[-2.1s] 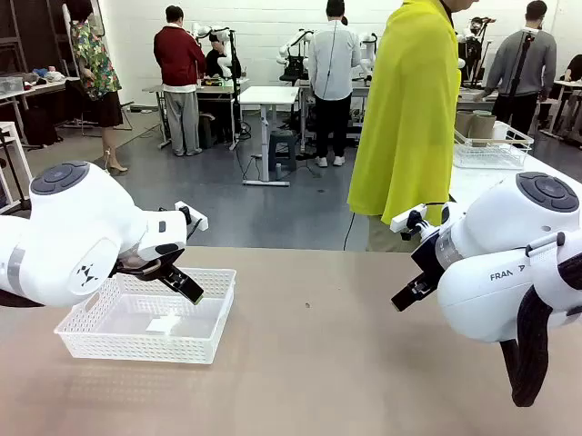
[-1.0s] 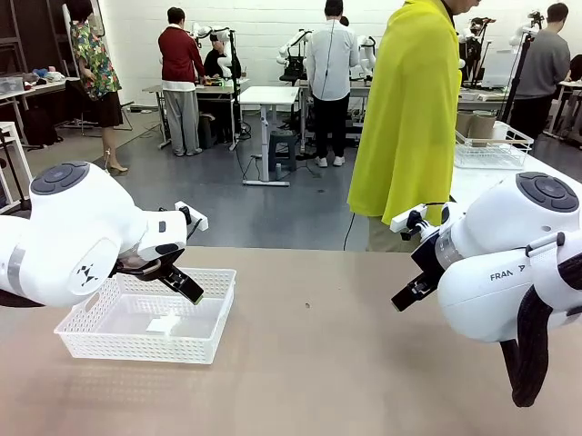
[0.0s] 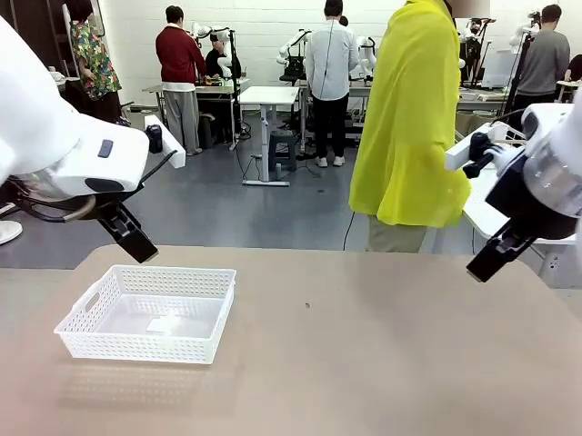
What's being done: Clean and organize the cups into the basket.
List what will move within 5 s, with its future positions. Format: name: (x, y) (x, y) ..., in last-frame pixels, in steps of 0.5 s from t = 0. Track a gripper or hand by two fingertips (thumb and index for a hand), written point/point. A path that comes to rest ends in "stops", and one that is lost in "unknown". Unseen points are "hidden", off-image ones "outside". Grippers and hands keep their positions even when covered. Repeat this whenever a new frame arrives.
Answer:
blue cloth: hidden hidden hidden hidden (529, 133) (516, 123) (502, 116) (501, 125) (504, 126) (501, 138) (507, 124)
hand on the left: outside outside outside outside (523, 87)/(533, 94) (512, 87)/(523, 90) (500, 87)/(512, 90) (503, 89)/(513, 97) (513, 84)/(522, 88) (504, 90)/(509, 95) outside
robot's left gripper: (151, 255)/(122, 216) (152, 256)/(123, 219) (127, 213)/(109, 216) (52, 187)/(51, 228) outside outside stops
robot's right gripper: (514, 239)/(475, 274) (515, 242)/(475, 275) (519, 251)/(499, 249) outside outside outside outside stops

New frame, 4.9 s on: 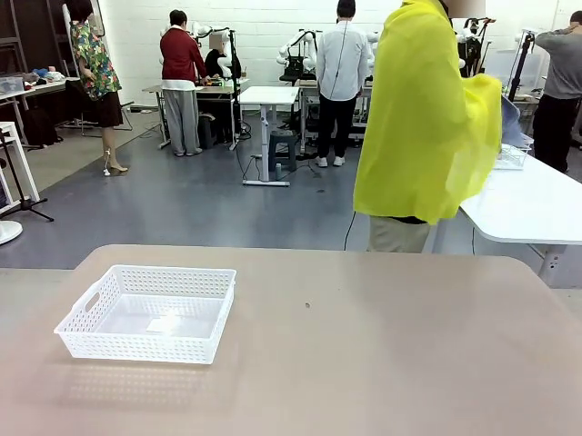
brown cup: hidden (475, 94) (484, 108) (473, 177) (458, 260) (446, 299) (441, 310) stops
blue cloth: (507, 124) hidden (493, 147) (489, 151) (484, 155) (482, 158) (483, 157) (478, 153) (469, 150) (459, 147) (457, 147)
hand on the left: outside (507, 83)/(515, 87) (494, 102)/(507, 105) (477, 159)/(479, 180) (458, 226)/(447, 269) (447, 260)/(427, 310) (443, 264)/(458, 288) (448, 229)/(481, 234) (457, 176)/(480, 181) (467, 123)/(479, 129) (471, 105)/(480, 110)
hand on the right: outside outside outside outside (497, 107)/(503, 123) (498, 110)/(504, 126) (498, 109)/(505, 123) (492, 105)/(499, 118) (482, 103)/(488, 112) (471, 100)/(477, 106) (466, 98)/(473, 104)
robot's left gripper: outside outside outside outside outside outside outside outside (23, 194)/outside (59, 230)/(9, 234) (88, 279)/(40, 282)
robot's right gripper: outside outside outside outside outside outside outside outside outside (562, 295)/(572, 312) (563, 301)/(577, 313)

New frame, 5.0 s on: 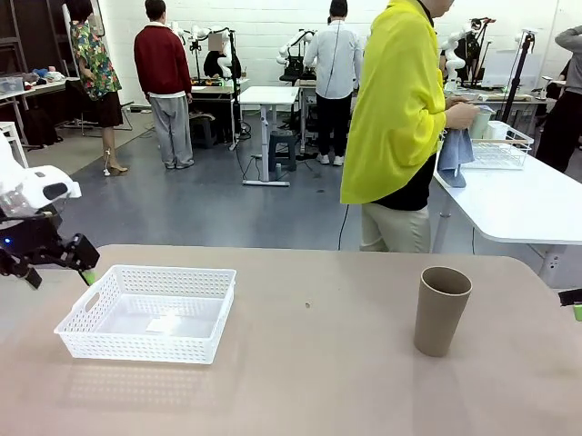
blue cloth: (457, 147) (465, 142) (470, 135) (475, 136) (484, 131) (492, 126) (492, 129) (488, 130) (491, 133) (482, 129) (481, 134)
hand on the left: (471, 105)/(480, 110) (486, 96)/(493, 106) (486, 93)/(492, 103) (490, 93)/(495, 103) (494, 91)/(502, 100) (499, 92)/(512, 101) (498, 92)/(515, 102) (496, 93)/(513, 105) (495, 90)/(512, 103) (490, 91)/(502, 104) (487, 98)/(499, 109)
hand on the right: (466, 98)/(473, 104) outside outside outside outside outside outside (489, 90)/(498, 84) outside outside outside
robot's left gripper: (88, 279)/(40, 282) (90, 283)/(43, 287) (92, 280)/(44, 283) (109, 285)/(64, 287) (109, 285)/(64, 286) (105, 289)/(61, 289) (103, 297)/(60, 295) (99, 297)/(57, 295) (97, 298)/(56, 295) (91, 300)/(50, 298) (97, 307)/(57, 304)
robot's right gripper: (563, 301)/(577, 313) (562, 299)/(575, 313) (532, 301)/(553, 326) (497, 307)/(519, 337) (492, 308)/(513, 337) (490, 305)/(509, 337) (479, 295)/(491, 329) (462, 312)/(473, 343) (448, 310)/(456, 338) (435, 314)/(444, 341) (428, 313)/(438, 339)

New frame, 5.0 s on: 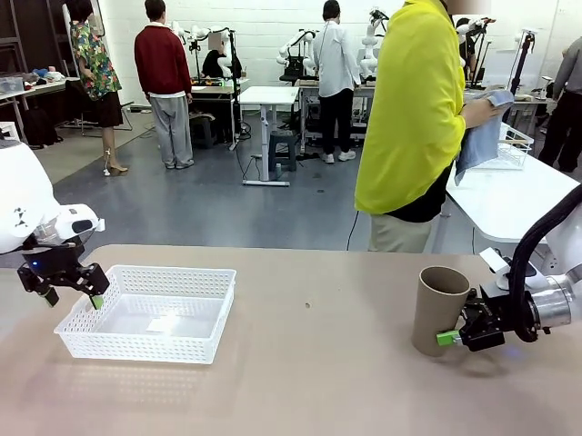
white plastic basket: (151, 313) (151, 313) (146, 313) (142, 313) (142, 313) (152, 309) (176, 305) (210, 306) (246, 308) (277, 310) (284, 312)
brown cup: (439, 310) (438, 312) (438, 312) (438, 312) (440, 310) (462, 276) (520, 201) (548, 167) (547, 168) stops
hand on the left: (487, 98)/(499, 109) (492, 98)/(510, 108) (490, 93)/(509, 107) (491, 92)/(511, 107) (490, 92)/(512, 107) (491, 92)/(511, 108) (491, 95)/(510, 109) (489, 96)/(509, 108) (487, 95)/(507, 106) (485, 94)/(507, 105) (489, 95)/(511, 109)
robot's left gripper: (97, 307)/(57, 304) (90, 313)/(79, 313) (86, 313)/(83, 313) (85, 314)/(83, 314) (85, 314)/(83, 314) (93, 308)/(91, 308) (112, 305)/(109, 305) (154, 303)/(151, 303) (193, 308)/(191, 308) (216, 307)/(213, 307) (219, 308)/(216, 307)
robot's right gripper: (428, 313)/(438, 339) (421, 327)/(423, 330) (422, 322)/(428, 335) (422, 320)/(429, 337) (423, 324)/(427, 333) (433, 293)/(445, 317) (499, 206)/(517, 231) (525, 184)/(543, 206) (520, 186)/(539, 208) stops

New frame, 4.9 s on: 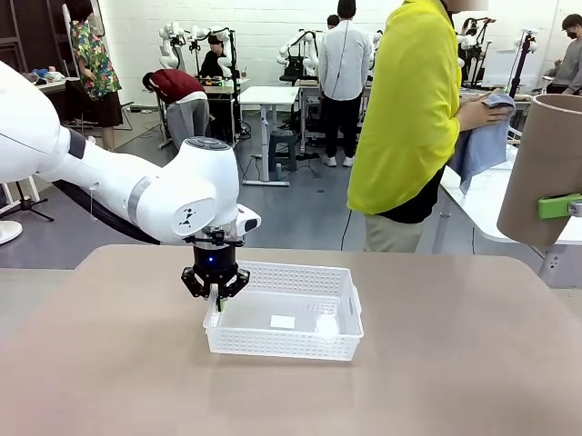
brown cup: (546, 169) (537, 177) (386, 233) (340, 261) (332, 267) (322, 274) (303, 294) (310, 298) (311, 303) (310, 310) (311, 315)
hand on the left: (488, 95)/(511, 109) (489, 94)/(510, 109) outside outside outside outside (484, 93)/(496, 99) (488, 94)/(496, 101) (486, 95)/(494, 103) (482, 95)/(491, 104) outside
robot's right gripper: (520, 186)/(539, 208) (502, 197)/(519, 221) (375, 242)/(376, 263) (353, 273)/(358, 299) (343, 270)/(348, 297) (335, 273)/(339, 302) (317, 293)/(318, 321) (318, 295)/(318, 322) (326, 301)/(325, 327) (320, 309)/(320, 339) (318, 308)/(318, 338)

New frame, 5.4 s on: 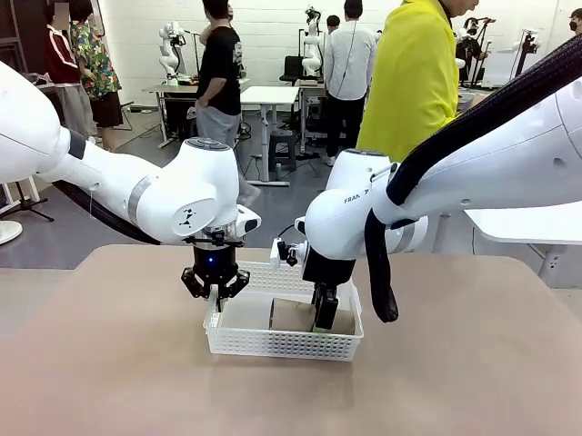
brown cup: hidden hidden (470, 113) (473, 116) (479, 125) (469, 216) (452, 287) (442, 305) stops
blue cloth: hidden hidden (471, 162) (471, 160) (493, 151) (491, 155) (488, 158) (484, 153) (472, 148) (456, 148) (458, 151)
hand on the left: outside outside (498, 99)/(506, 107) (500, 100)/(511, 110) (476, 104)/(505, 113) (475, 182)/(470, 206) (468, 248)/(432, 279) (491, 208)/(475, 230) (504, 136)/(516, 147) (472, 107)/(482, 113) (476, 104)/(485, 111)
hand on the right: outside outside outside outside outside outside (508, 122)/(491, 134) (500, 118)/(485, 129) (485, 109)/(476, 120) (471, 102)/(468, 110) (476, 98)/(474, 105)
robot's right gripper: (316, 305)/(315, 335) (334, 250)/(335, 278) (433, 256)/(449, 287) (487, 259)/(507, 289) (526, 272)/(543, 304) (527, 274)/(542, 304) (526, 272)/(542, 303) (527, 272)/(542, 303) (525, 273)/(541, 304) (491, 300)/(508, 332) (473, 310)/(488, 340)

